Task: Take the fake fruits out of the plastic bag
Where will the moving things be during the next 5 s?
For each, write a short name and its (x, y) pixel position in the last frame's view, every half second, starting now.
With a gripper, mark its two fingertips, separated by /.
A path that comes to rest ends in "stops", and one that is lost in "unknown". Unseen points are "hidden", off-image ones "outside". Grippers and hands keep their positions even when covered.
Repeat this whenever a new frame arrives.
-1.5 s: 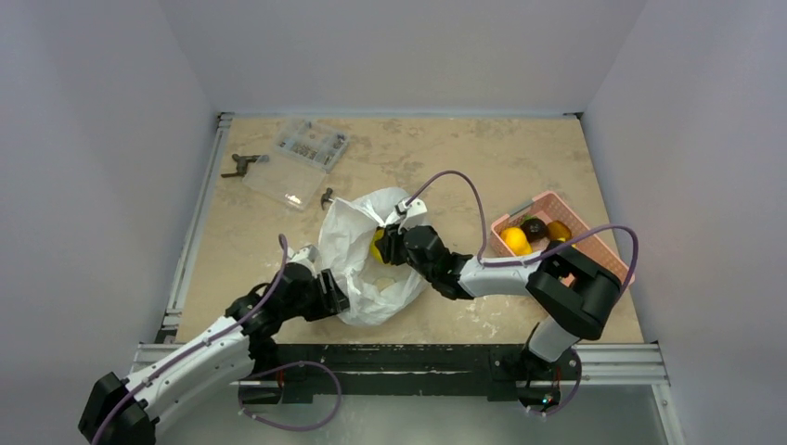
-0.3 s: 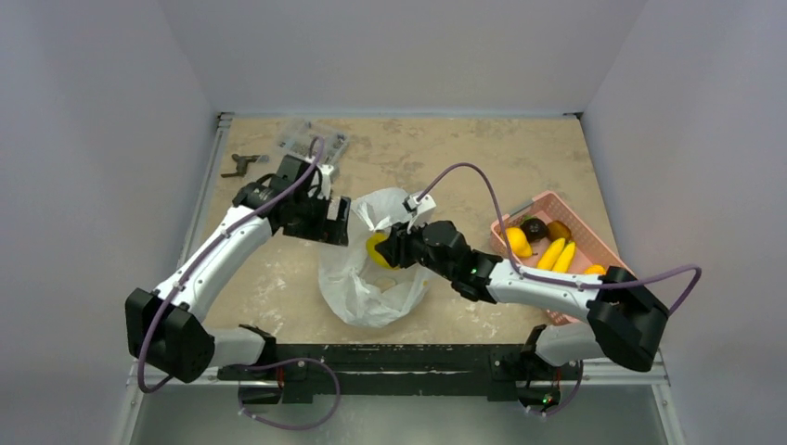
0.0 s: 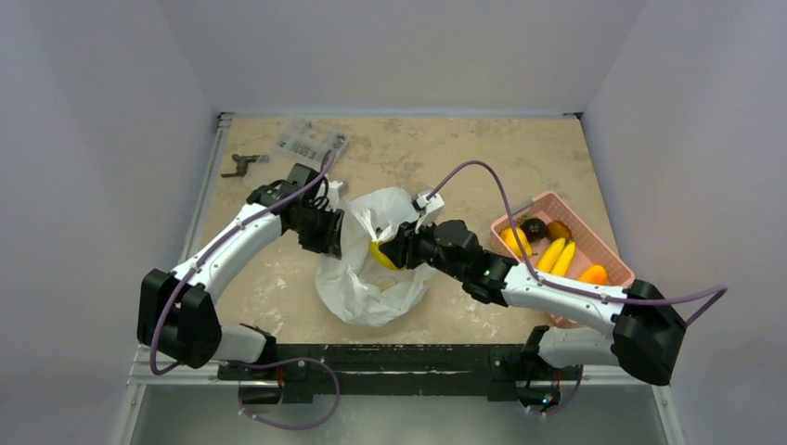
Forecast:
white plastic bag: (373, 257) (360, 256) (347, 256) (332, 258) (332, 258) (332, 258) (332, 258) (333, 259) (334, 259) (338, 259) (346, 256)
yellow star fruit: (384, 252) (401, 248) (419, 244) (461, 228) (527, 222) (535, 252) (537, 258) stops
bunch of dark grapes: hidden hidden (364, 231) (349, 229) (346, 227) (346, 227) (346, 227) (346, 227) (346, 227) hidden (357, 229)
robot's left gripper: (332, 254)/(340, 255) (310, 236)/(311, 236) (302, 232)/(303, 232) (291, 229)/(292, 229) (296, 230)/(296, 230) (299, 231)/(300, 231) (302, 232)/(302, 232) (302, 233)/(303, 233) (303, 233)/(304, 233) (307, 233)/(308, 233) (314, 235)/(315, 235)
robot's right gripper: (381, 246)/(390, 241) (391, 241)/(401, 235) (417, 243)/(427, 236) (446, 223)/(459, 221) (533, 208)/(543, 216) (547, 232)/(555, 243) (517, 215)/(538, 232) (389, 268)/(404, 259) (343, 307)/(350, 299) (338, 270)/(340, 270) (394, 253)/(397, 253)

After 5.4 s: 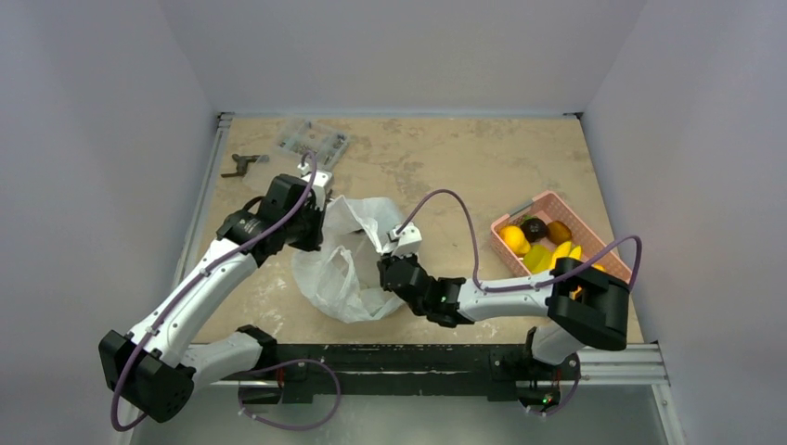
white plastic bag: (350, 258) (352, 258) (358, 253) (364, 252) (370, 250) stops
robot's right gripper: (379, 261)/(385, 259) (350, 247)/(358, 244) (366, 240)/(393, 234) (372, 234)/(407, 225) (379, 226)/(414, 216) (390, 231)/(414, 223) (384, 236)/(405, 228) (367, 244)/(388, 233) (365, 241)/(386, 230) (404, 211)/(428, 204) (518, 201)/(539, 217)

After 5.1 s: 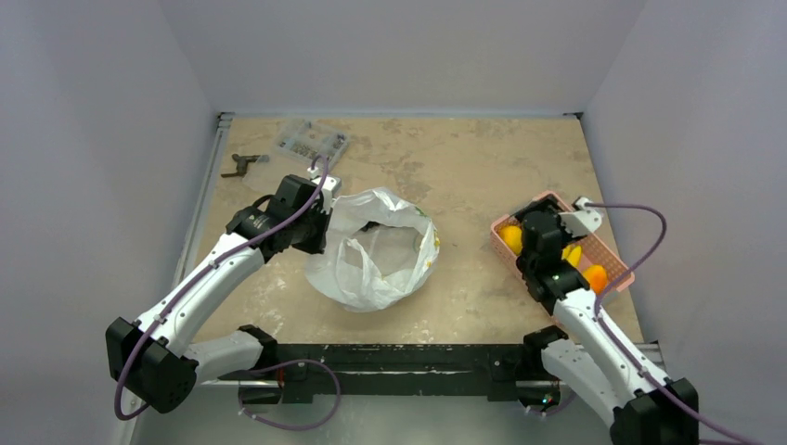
white plastic bag: (371, 250) (371, 250) (371, 250) (371, 250) (371, 250) (372, 249) (375, 247) (379, 243) (385, 237) stops
robot's left gripper: (324, 243)/(325, 244) (324, 243)/(324, 243) (324, 243)/(324, 243) (324, 243)/(325, 244) (324, 244)/(325, 244) (329, 245)/(330, 245) (337, 247)/(338, 248) (342, 250)/(342, 250) (342, 250)/(343, 251) (339, 250)/(340, 250) (333, 249)/(333, 249)
robot's right gripper: (534, 204)/(552, 222) (545, 226)/(558, 246) (533, 207)/(558, 233) (440, 200)/(472, 200) (370, 252)/(388, 244) (377, 231)/(388, 233) (376, 215)/(394, 221) (372, 204)/(392, 216) (378, 202)/(390, 209) (382, 205)/(383, 206) (374, 215)/(376, 215)

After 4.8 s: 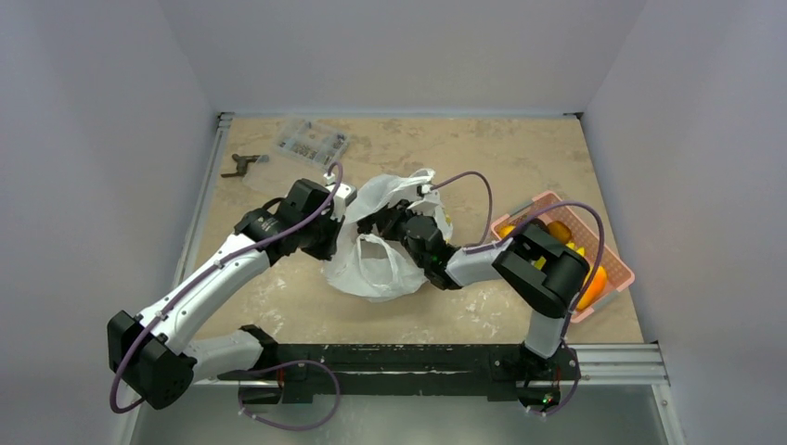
white plastic bag: (384, 237) (380, 238) (377, 238) (377, 240) (374, 241) (351, 238) (322, 233) (295, 228) (280, 230) (264, 234) (261, 236)
bunch of dark grapes: (370, 222) (376, 225) (382, 227) (420, 214) (504, 215) (556, 235) (555, 249) (555, 262) stops
robot's left gripper: (335, 250)/(336, 250) (327, 246)/(328, 246) (324, 247)/(325, 247) (324, 248)/(325, 248) (324, 247)/(325, 247) (295, 224)/(296, 225) (283, 226)/(284, 226) (242, 221)/(256, 220) (209, 229)/(256, 216) (199, 218)/(247, 206) (226, 209)/(268, 210)
robot's right gripper: (374, 211)/(375, 211) (394, 220)/(396, 220) (385, 226)/(387, 226) (422, 202)/(424, 201) (524, 211)/(526, 212) (571, 237)/(572, 239) (582, 241)/(584, 243) (563, 230)/(582, 252) (521, 205)/(551, 221) (513, 183)/(550, 194) (535, 175)/(577, 183)

